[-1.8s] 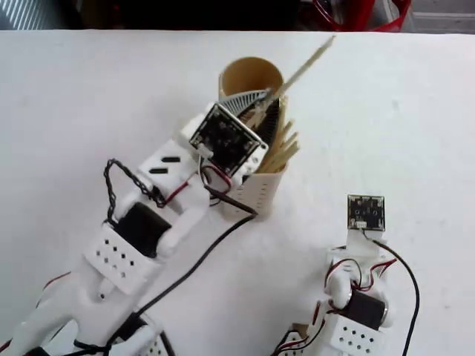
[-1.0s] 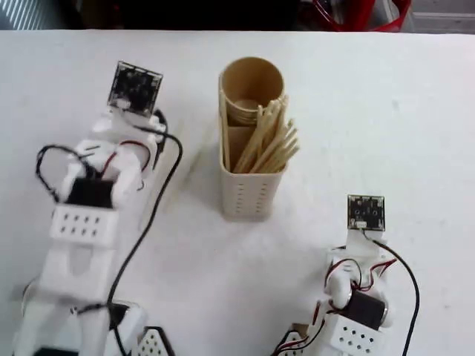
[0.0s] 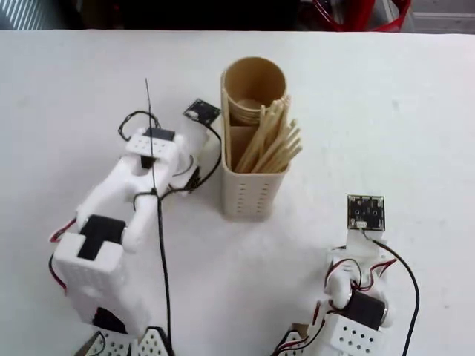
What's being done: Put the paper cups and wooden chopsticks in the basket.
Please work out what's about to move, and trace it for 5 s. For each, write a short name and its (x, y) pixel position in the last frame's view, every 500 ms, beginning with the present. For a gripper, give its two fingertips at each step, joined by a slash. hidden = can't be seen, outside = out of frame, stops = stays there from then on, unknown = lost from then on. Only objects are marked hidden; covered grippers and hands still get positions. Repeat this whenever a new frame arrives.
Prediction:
wooden chopstick: hidden hidden (163, 170) (164, 169) (165, 168) hidden (177, 142) (178, 68) (245, 61) (312, 68) hidden
left gripper: (183, 175)/(195, 179) (171, 171)/(181, 174) (163, 167)/(171, 170) (168, 163)/(174, 166) (171, 160)/(177, 162) (176, 154)/(184, 158) (173, 156)/(178, 158) (165, 111)/(170, 113) (225, 96)/(230, 100) (281, 87)/(288, 93) (239, 85)/(249, 92)

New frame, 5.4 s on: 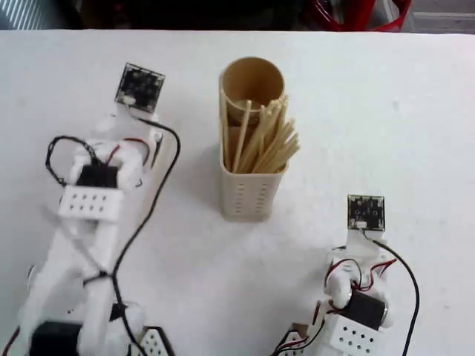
wooden chopstick: (158, 175) (158, 175) (158, 175) (160, 173) hidden hidden (286, 53) (299, 69) (309, 91) (277, 125) (266, 148)
left gripper: (145, 126)/(160, 130) (154, 155)/(168, 159) (157, 168)/(165, 170) (157, 147)/(170, 151) (166, 158)/(173, 160) (170, 135)/(175, 137) (224, 93)/(229, 97) (274, 88)/(280, 93) (289, 99)/(296, 105) (245, 81)/(259, 90) (166, 103)/(185, 110)

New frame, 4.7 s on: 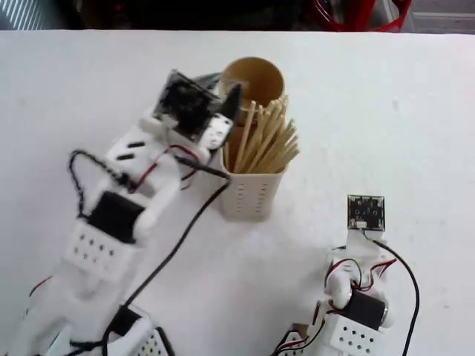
left gripper: (222, 73)/(240, 83) (128, 123)/(148, 128) (125, 179)/(144, 179) (120, 202)/(139, 204) (115, 225)/(133, 229) (114, 234)/(131, 239) stops

